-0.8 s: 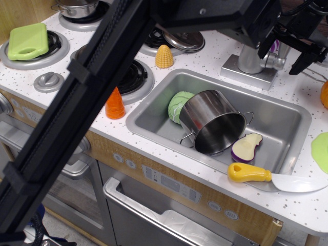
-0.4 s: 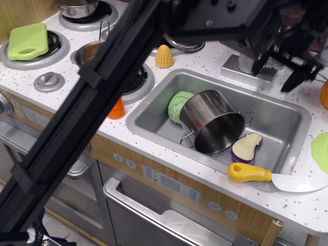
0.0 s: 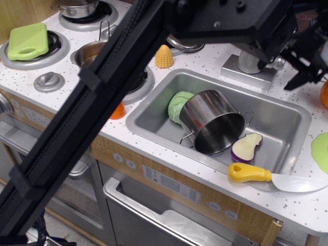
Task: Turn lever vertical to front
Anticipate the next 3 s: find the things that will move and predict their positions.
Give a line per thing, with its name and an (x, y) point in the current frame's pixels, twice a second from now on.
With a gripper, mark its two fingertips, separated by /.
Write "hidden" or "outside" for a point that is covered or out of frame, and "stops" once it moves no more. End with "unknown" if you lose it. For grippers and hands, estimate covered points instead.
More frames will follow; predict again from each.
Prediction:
silver faucet lever: (281, 51) (281, 51) (281, 51) (281, 51) (279, 58) (277, 66) (275, 71)
black gripper: (260, 68)/(287, 89) (268, 44)/(295, 60) (266, 35)/(294, 49) (265, 32)/(293, 46) (264, 47)/(288, 59) (264, 66)/(282, 75) (263, 78)/(278, 85)

